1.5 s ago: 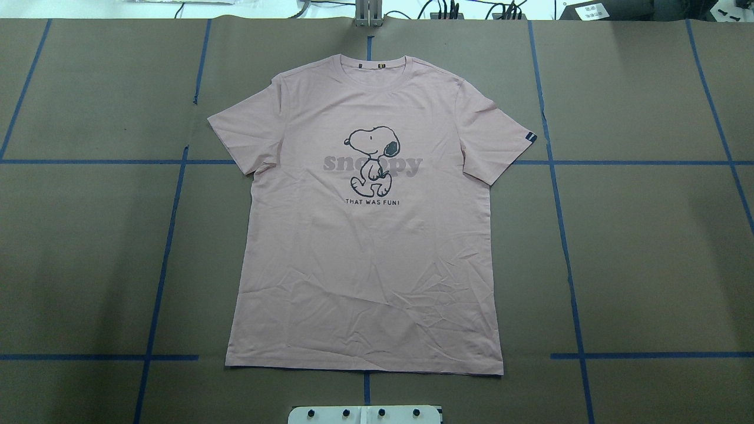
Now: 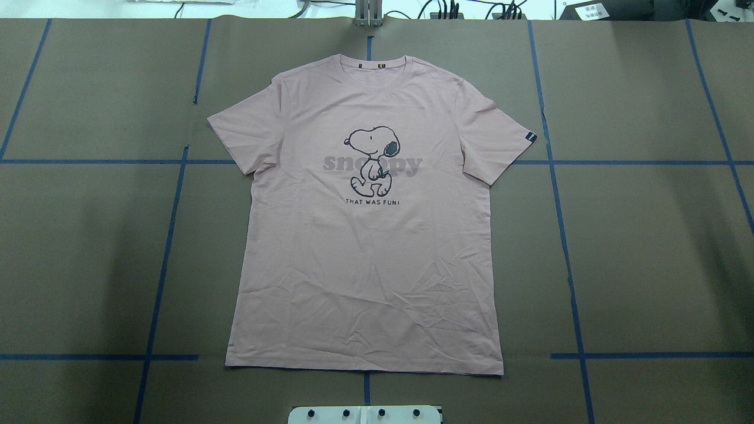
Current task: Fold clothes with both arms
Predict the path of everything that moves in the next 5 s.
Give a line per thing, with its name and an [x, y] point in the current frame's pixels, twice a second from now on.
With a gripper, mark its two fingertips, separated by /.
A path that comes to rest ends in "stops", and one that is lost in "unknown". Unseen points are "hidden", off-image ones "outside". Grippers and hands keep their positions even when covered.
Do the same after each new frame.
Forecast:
robot's right gripper: outside [683, 75]/[722, 67] [549, 88]/[588, 88] [519, 112]/[551, 112] [514, 132]/[543, 130] [516, 136]/[541, 134] [516, 136]/[539, 134] [518, 139]/[539, 137] [526, 138]/[527, 138] [511, 123]/[512, 123] [462, 120]/[462, 120]

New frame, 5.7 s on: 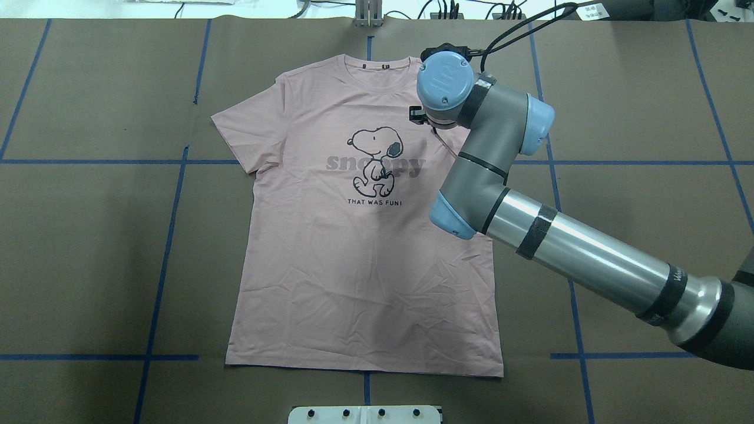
robot's left gripper: outside outside [93, 78]/[119, 85] [183, 95]/[203, 97] [200, 103]/[216, 105] [207, 107]/[222, 109] [214, 113]/[225, 114] [214, 116]/[224, 117] [213, 117]/[224, 118] [218, 118]/[219, 118] [229, 110]/[229, 110]
robot's right gripper: [433, 122]/[455, 121] [430, 100]/[472, 95] [526, 81]/[568, 71] [571, 87]/[612, 74] [574, 89]/[616, 76] stops

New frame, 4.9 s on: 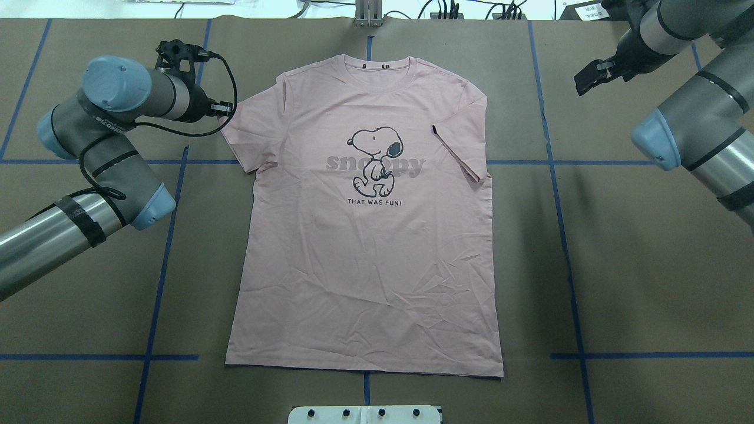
robot's left gripper: [225, 112]/[226, 112] [270, 114]/[270, 114] [320, 117]/[320, 117] [315, 118]/[328, 118] [275, 136]/[317, 136] [241, 201]/[284, 204] [237, 297]/[279, 296] [230, 344]/[259, 342] [221, 353]/[249, 351] [232, 355]/[241, 354] [235, 355]/[238, 354]
robot's right gripper: [578, 92]/[620, 79] [579, 93]/[621, 80] [579, 94]/[621, 81] [574, 95]/[616, 83] [529, 135]/[573, 128] [477, 245]/[524, 245] [464, 328]/[513, 332] [463, 340]/[511, 345] stops

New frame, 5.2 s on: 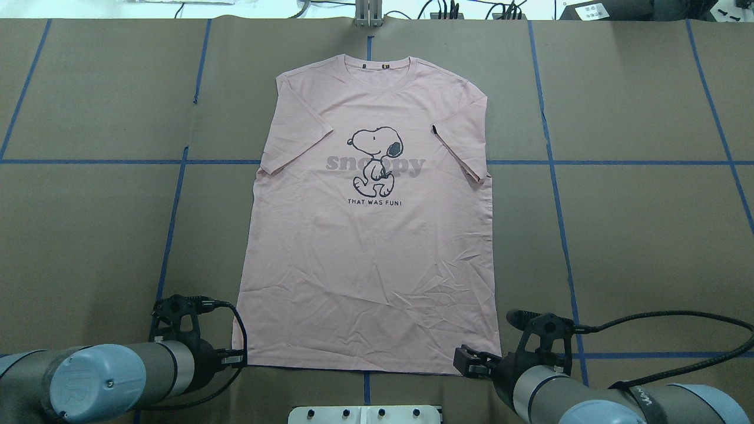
pink Snoopy T-shirt: [370, 220] [370, 220] [370, 220] [370, 220] [370, 220] [372, 222] [374, 225] [363, 276] [357, 270] [355, 238] [354, 228]
robot's left gripper: [236, 354]/[237, 354] [239, 354]/[240, 354] [240, 355]/[241, 355] [242, 356]/[243, 356] [242, 356]/[243, 356] [243, 356]/[244, 356] [250, 362]/[251, 362] [212, 403]/[214, 403] [230, 340]/[231, 340] [238, 227]/[239, 227] [225, 173]/[227, 173]
robot's right gripper: [462, 350]/[508, 357] [477, 355]/[503, 363] [483, 356]/[508, 365] [484, 359]/[510, 368] [485, 363]/[507, 370] [494, 369]/[495, 369] [497, 364]/[498, 364] [535, 378]/[536, 378] [518, 341]/[519, 341] [475, 253]/[476, 253] [466, 191]/[467, 191]

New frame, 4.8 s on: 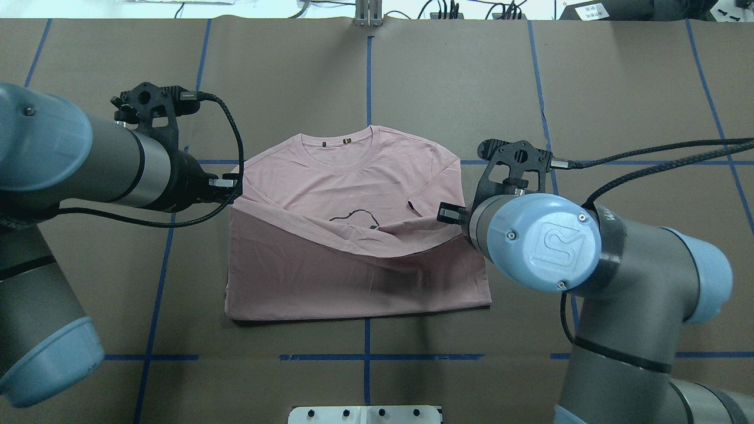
pink Snoopy T-shirt: [355, 231] [354, 224] [349, 212] [352, 211] [352, 211] [352, 211] [352, 211] [351, 211] [345, 212] [326, 202] [293, 175]
robot's left gripper: [229, 197]/[230, 197] [227, 152]/[229, 152] [214, 126]/[221, 126] [189, 121]/[226, 127] [184, 154]/[227, 158] [207, 238]/[242, 237] [216, 263]/[246, 263] [227, 276]/[247, 276] [230, 277]/[231, 277] [189, 226]/[190, 226] [179, 112]/[180, 112]
robot's right gripper: [470, 217]/[472, 217] [461, 167]/[462, 168] [460, 133]/[467, 134] [452, 122]/[484, 126] [454, 127]/[496, 131] [457, 127]/[499, 132] [459, 128]/[501, 132] [461, 129]/[503, 133] stops

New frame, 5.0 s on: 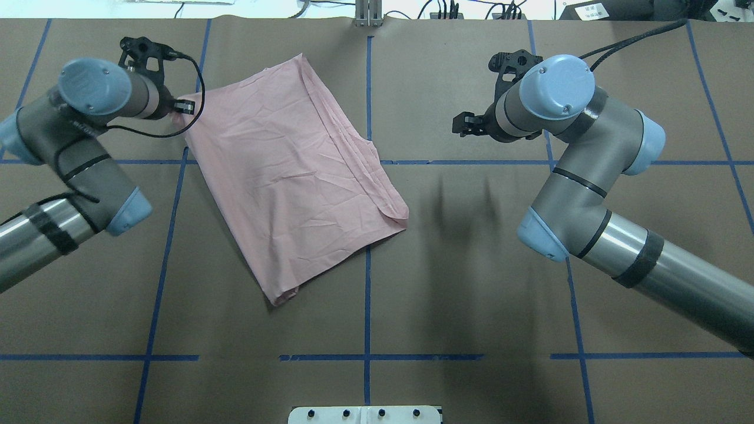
pink Snoopy T-shirt: [291, 173] [269, 147] [265, 147] [265, 147] [265, 147] [265, 147] [265, 147] [265, 147] [270, 150] [318, 178] [355, 201]
robot's left gripper: [180, 106]/[180, 106] [188, 51]/[190, 52] [163, 46]/[192, 53] [150, 47]/[189, 57] [148, 48]/[188, 57] [146, 52]/[186, 61] [146, 52]/[185, 61] [146, 52]/[185, 61] [147, 52]/[186, 61] [149, 50]/[189, 59] [152, 49]/[191, 58]
robot's right gripper: [462, 133]/[504, 137] [459, 134]/[501, 138] [413, 138]/[454, 144] [344, 140]/[376, 149] [332, 154]/[353, 159] [338, 156]/[354, 160] [341, 159]/[354, 162] [347, 161]/[347, 161] [350, 163]/[350, 163] [406, 203]/[407, 203] [439, 241]/[439, 241]

